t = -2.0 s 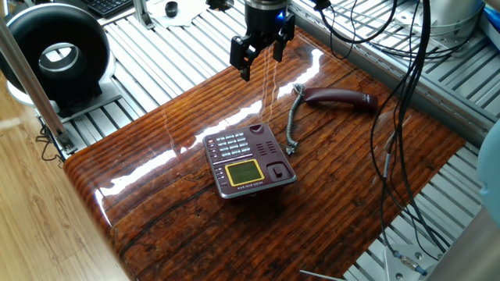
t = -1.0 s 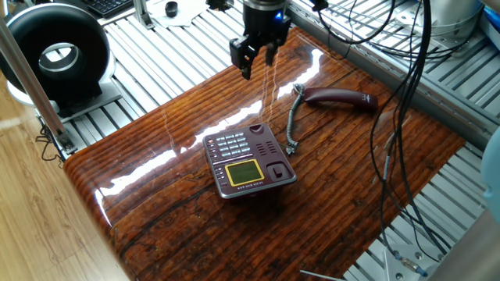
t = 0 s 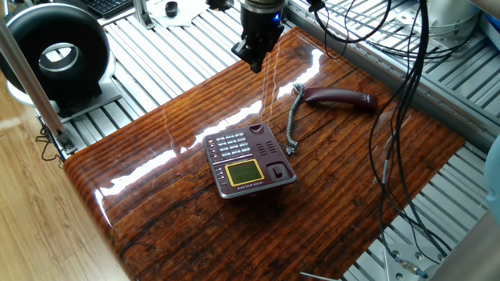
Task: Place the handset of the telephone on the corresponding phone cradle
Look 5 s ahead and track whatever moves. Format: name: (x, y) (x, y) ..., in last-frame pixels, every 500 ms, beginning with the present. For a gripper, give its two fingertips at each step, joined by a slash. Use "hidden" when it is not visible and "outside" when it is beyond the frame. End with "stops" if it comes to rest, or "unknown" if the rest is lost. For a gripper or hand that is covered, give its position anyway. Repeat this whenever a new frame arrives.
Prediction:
gripper: (255, 70)/(255, 69) (257, 72)/(257, 71) (260, 72)/(261, 72) (262, 73)/(262, 73) (263, 76)/(264, 75) (263, 80)/(263, 79) (261, 80)/(262, 79) (263, 84)/(263, 83) (266, 91)/(267, 91) (268, 97)/(275, 91) (301, 84)/(304, 78)

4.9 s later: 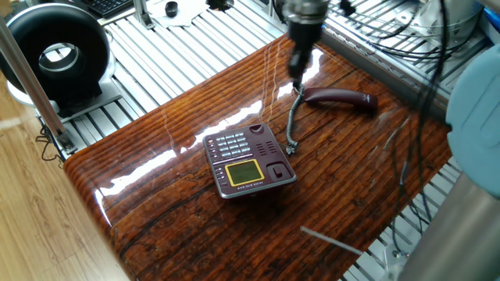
gripper: (293, 88)/(297, 81) (324, 78)/(327, 69) (334, 76)/(337, 64) (323, 71)/(327, 57) (344, 73)/(346, 59) (349, 80)/(352, 68) (355, 85)/(357, 71) (360, 100)/(363, 86) (358, 100)/(361, 86) (356, 103)/(357, 88) (358, 106)/(358, 91)

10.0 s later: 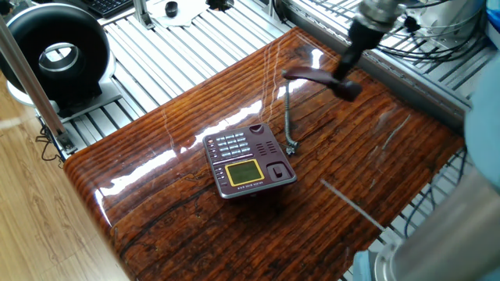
maroon telephone handset: (323, 80) (327, 93) (329, 98) (329, 99) (335, 100) (315, 110) (294, 124) (284, 135) (283, 142) (285, 141) (286, 138)
gripper: (334, 86)/(339, 80) (328, 98)/(335, 93) (332, 102)/(340, 98) (331, 103)/(340, 99) (341, 102)/(349, 98) (318, 110)/(327, 107) (292, 127)/(304, 124) (279, 136)/(290, 134) (278, 147)/(289, 145) (279, 143)/(289, 141) (282, 139)/(293, 136)

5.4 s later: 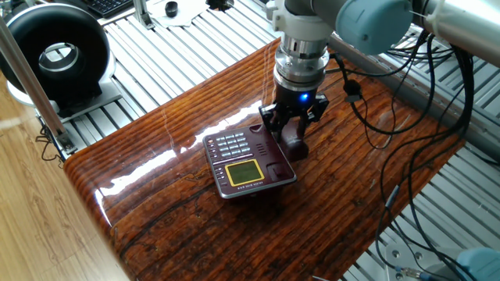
maroon telephone handset: (287, 135) (277, 140) (270, 145) (273, 148) stops
gripper: (284, 138)/(295, 135) (273, 142)/(284, 140) (266, 147)/(277, 145) (268, 150)/(279, 148) (270, 152)/(281, 151) (271, 154)/(282, 152) stops

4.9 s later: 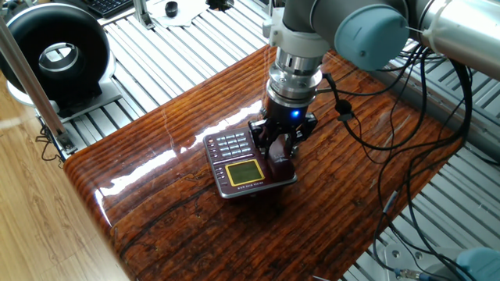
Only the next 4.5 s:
gripper: (273, 157)/(283, 155) (273, 156)/(283, 155) (271, 155)/(283, 154) (270, 155)/(282, 153) (269, 154)/(283, 152) (267, 154)/(285, 151) (265, 154)/(287, 150) (264, 153)/(289, 149) (264, 150)/(288, 146) (278, 132)/(282, 131)

